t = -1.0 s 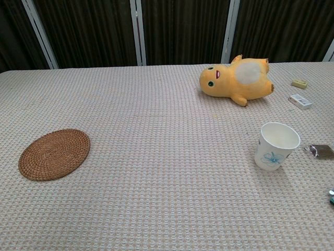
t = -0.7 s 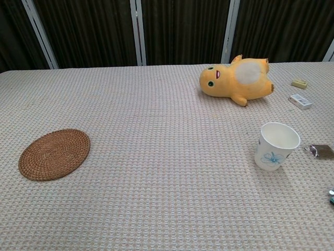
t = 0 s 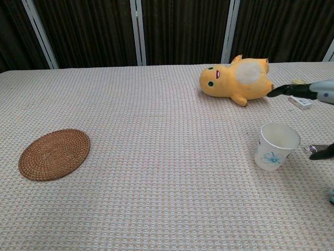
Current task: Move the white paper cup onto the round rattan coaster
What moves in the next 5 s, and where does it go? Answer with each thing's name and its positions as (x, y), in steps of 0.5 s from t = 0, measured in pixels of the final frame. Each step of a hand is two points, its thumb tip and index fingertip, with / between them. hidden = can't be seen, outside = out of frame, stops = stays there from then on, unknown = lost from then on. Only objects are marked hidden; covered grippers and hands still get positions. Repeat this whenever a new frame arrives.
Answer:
white paper cup: (276, 146) (276, 146) (258, 141) (195, 126) (151, 134) (154, 138) (154, 138) (154, 138) (154, 138) (147, 131) (106, 111)
left robot hand: outside outside outside outside outside outside (14, 117)/(45, 50) (138, 147)/(182, 95) (148, 148)/(180, 109) (141, 139)/(157, 113) (99, 119)/(115, 92)
right robot hand: (310, 158)/(268, 95) (293, 167)/(256, 115) (264, 152)/(242, 118) (198, 133)/(184, 105) (168, 136)/(153, 101) (206, 131)/(177, 75) (332, 107)/(301, 34) outside outside outside outside

